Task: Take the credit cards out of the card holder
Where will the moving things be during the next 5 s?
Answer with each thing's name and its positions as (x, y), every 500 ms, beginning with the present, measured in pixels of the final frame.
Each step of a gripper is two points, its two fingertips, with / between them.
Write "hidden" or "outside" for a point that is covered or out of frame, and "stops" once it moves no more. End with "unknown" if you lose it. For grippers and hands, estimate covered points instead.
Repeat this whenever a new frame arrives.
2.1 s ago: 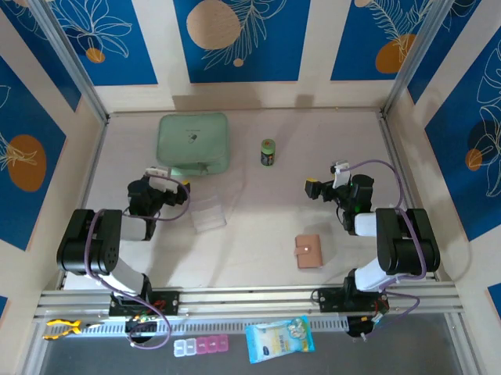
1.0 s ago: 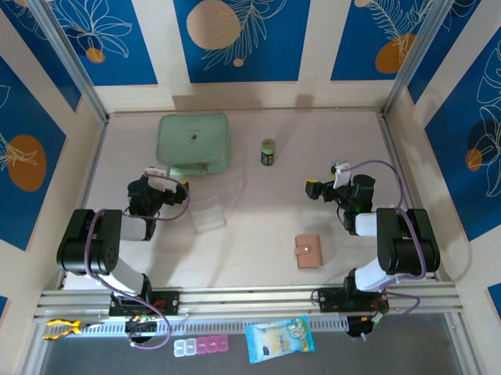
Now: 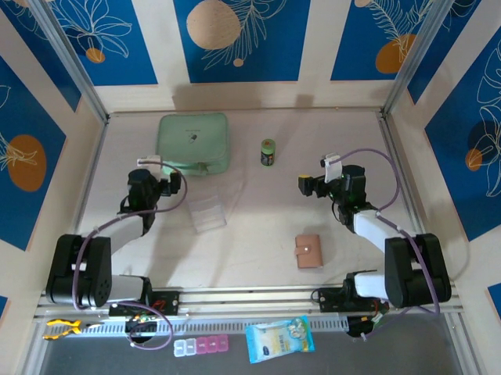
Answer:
clear plastic tray: (207, 213) (207, 213) (207, 213) (207, 213) (207, 213) (209, 212) (219, 205) (247, 190) (259, 183) stops
robot's left gripper: (146, 169)/(173, 169) (148, 176)/(172, 172) (164, 193)/(179, 189) (180, 204)/(188, 202) (185, 210)/(190, 208) (190, 208)/(191, 207) (200, 200)/(200, 200) (235, 185)/(235, 185) (245, 180)/(245, 180) stops
robot's right gripper: (309, 172)/(334, 169) (311, 175)/(338, 173) (301, 184)/(327, 181) (298, 185)/(324, 182) (299, 186)/(325, 182) (301, 187)/(327, 183) (302, 187)/(329, 183) (308, 187)/(335, 183) (315, 182)/(342, 181) stops

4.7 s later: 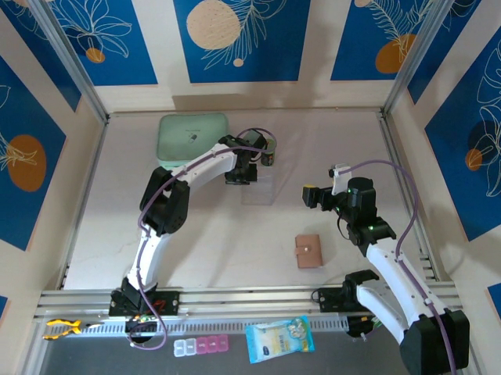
brown leather card holder: (308, 251) (308, 251) (308, 251) (308, 251) (308, 251) (308, 251) (306, 251) (292, 248) (282, 240) (286, 244) (292, 251)
robot's left gripper: (243, 181)/(243, 181) (242, 181)/(244, 181) (241, 181)/(244, 181) (239, 179)/(242, 179) (226, 173)/(232, 174) (192, 176)/(202, 177) (187, 182)/(197, 184) stops
robot's right gripper: (315, 182)/(341, 181) (315, 182)/(341, 181) (313, 183)/(340, 182) (313, 188)/(339, 189) (311, 208)/(335, 218) (304, 236)/(333, 243) (295, 242)/(323, 246) (286, 245)/(309, 247) (268, 226)/(294, 228) (289, 222)/(315, 227) (299, 235)/(326, 240)

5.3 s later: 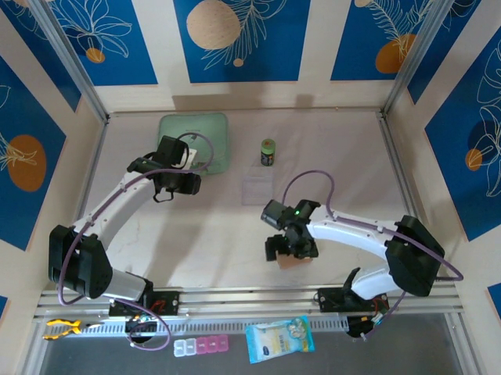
brown leather card holder: (294, 253) (298, 243) (302, 233) (314, 222) (314, 222) (312, 223) (312, 223) (313, 223) (288, 228) (256, 234) (255, 236)
robot's left gripper: (183, 181)/(194, 183) (183, 181)/(194, 183) (182, 181)/(193, 183) (181, 181)/(193, 183) (181, 181)/(193, 183) (181, 181)/(193, 183) (181, 181)/(192, 183) (181, 181)/(193, 183) (181, 181)/(193, 183) (190, 198)/(201, 197) (201, 211)/(212, 209)
robot's right gripper: (279, 250)/(307, 250) (261, 271)/(289, 267) (263, 239)/(290, 238) (286, 211)/(313, 214) (308, 206)/(335, 213) (304, 218)/(330, 223) (306, 219)/(331, 225) (307, 219)/(331, 225) (301, 220)/(323, 223) (249, 229)/(271, 228) (247, 232)/(269, 233)

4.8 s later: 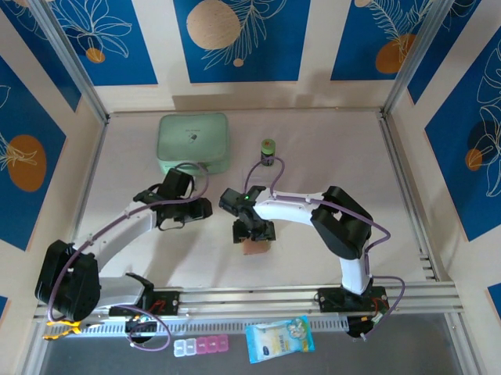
robot's left gripper: (197, 211)/(208, 209) (207, 211)/(217, 209) (211, 213)/(221, 210) (227, 216)/(231, 215) (244, 221)/(244, 221) (247, 227)/(247, 227) stops
robot's right gripper: (247, 233)/(269, 233) (248, 229)/(270, 230) (248, 227)/(273, 228) (261, 218)/(282, 222) (264, 223)/(277, 225) (257, 222)/(269, 222) (259, 224)/(270, 225) (261, 225)/(267, 225) (262, 224)/(265, 225) (267, 224)/(273, 225) (274, 226)/(280, 226)

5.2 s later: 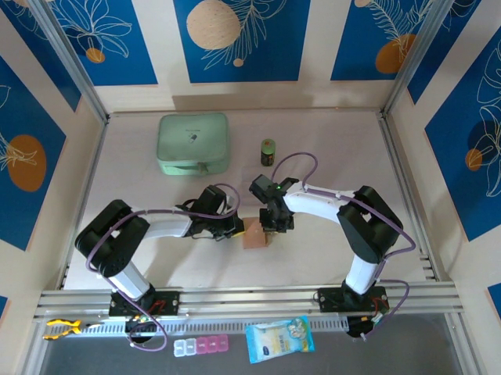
robot's left gripper: (245, 229)/(245, 229) (244, 230)/(244, 230) (237, 217)/(239, 216) (219, 208)/(221, 207) (220, 214)/(222, 214) (226, 221)/(227, 220) (241, 228)/(242, 228) (240, 231)/(240, 231) (233, 233)/(233, 233) stops
robot's right gripper: (274, 225)/(280, 225) (275, 225)/(277, 225) (277, 223)/(278, 223) (272, 214)/(274, 214) (266, 209)/(267, 209) (271, 210)/(272, 210) (296, 220)/(297, 220) (295, 222)/(296, 222) (288, 221)/(289, 220) (287, 220)/(295, 219) (288, 215)/(300, 215)

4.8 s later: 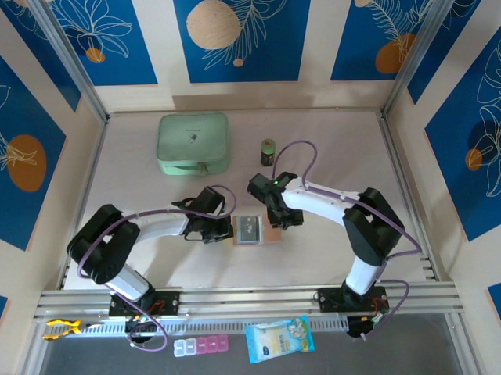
robot's left gripper: (231, 234)/(231, 234) (233, 227)/(233, 227) (235, 228)/(235, 228) (235, 230)/(235, 230) (235, 230)/(235, 230) (235, 230)/(235, 230) (233, 232)/(233, 232) (233, 233)/(233, 233) (233, 232)/(233, 232) (235, 224)/(235, 224) (240, 225)/(241, 225)
robot's right gripper: (287, 217)/(299, 216) (281, 213)/(292, 213) (256, 213)/(266, 212) (273, 221)/(290, 219) (274, 222)/(298, 221) (272, 224)/(298, 223) (273, 224)/(298, 224) (273, 224)/(298, 224) (271, 215)/(294, 216) (261, 212)/(277, 214) (254, 217)/(263, 220)

